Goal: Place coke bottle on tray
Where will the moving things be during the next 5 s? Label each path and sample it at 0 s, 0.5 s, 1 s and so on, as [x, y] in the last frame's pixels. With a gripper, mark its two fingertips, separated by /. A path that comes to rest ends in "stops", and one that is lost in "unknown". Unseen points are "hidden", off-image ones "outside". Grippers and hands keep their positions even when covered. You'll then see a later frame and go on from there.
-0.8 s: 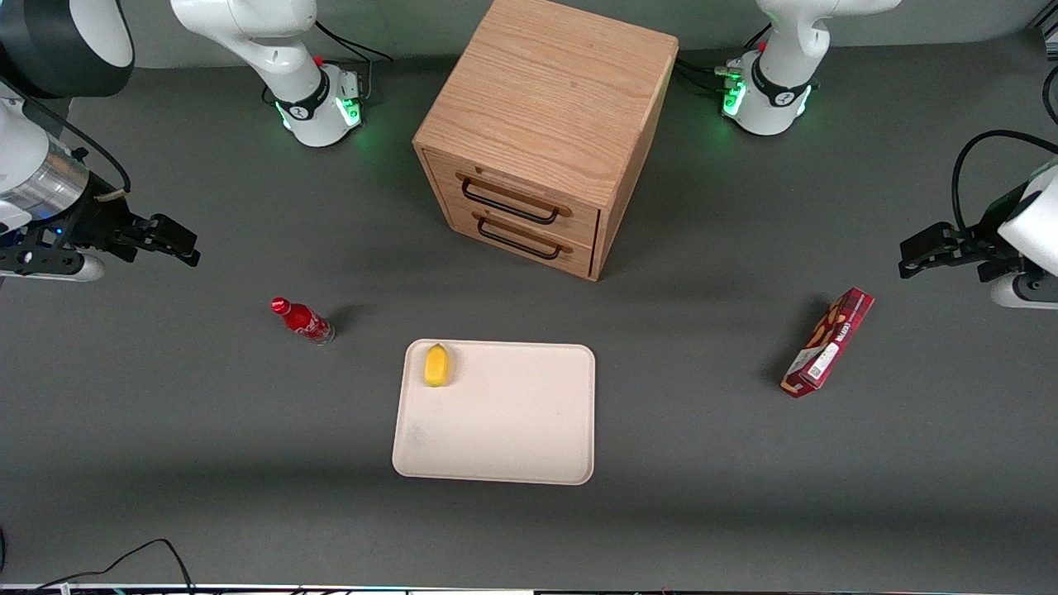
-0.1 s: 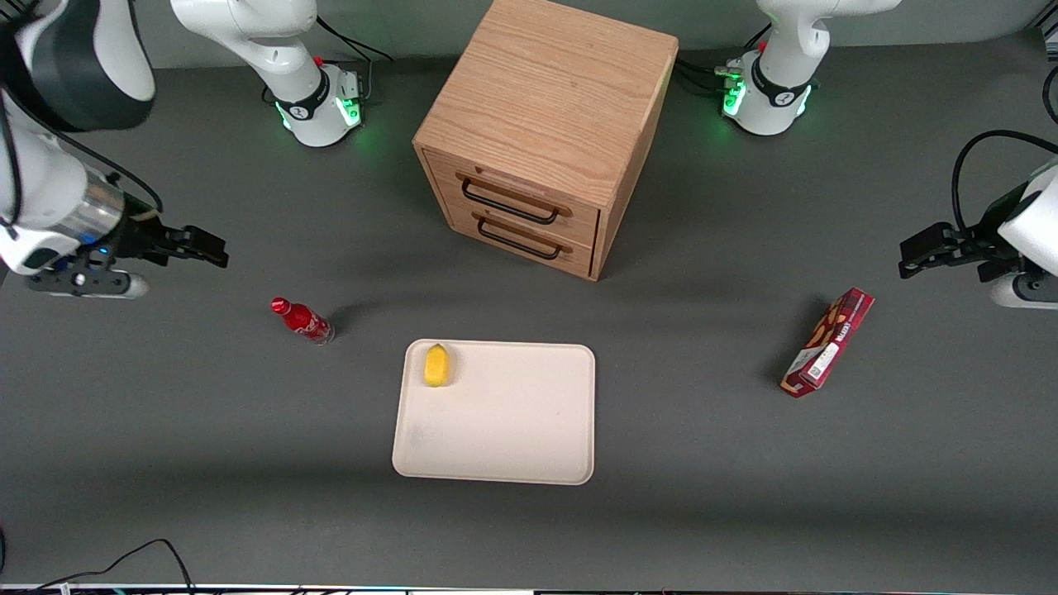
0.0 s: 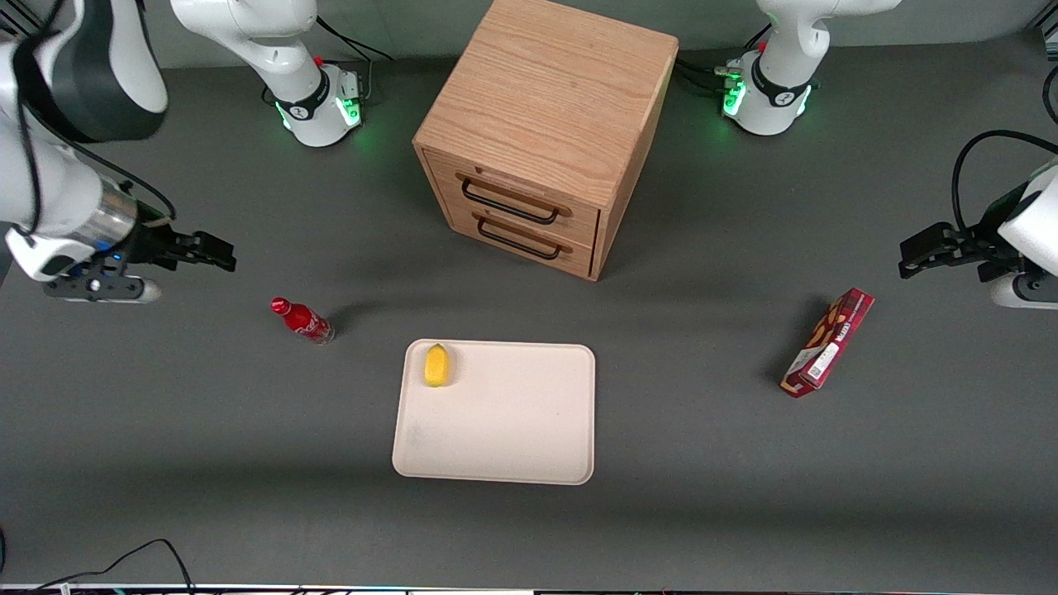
red coke bottle: [304, 321] [304, 321] [304, 321] [253, 297] [201, 273] [228, 304] [356, 387] [419, 422] stops
gripper: [179, 265]/[233, 266] [242, 295]/[288, 295] [260, 303]/[295, 303] [270, 295]/[285, 295] [171, 230]/[190, 230] [153, 289]/[174, 291] [359, 374]/[377, 378] [401, 409]/[418, 413] [403, 410]/[424, 415] [332, 367]/[385, 380] [189, 234]/[246, 238]

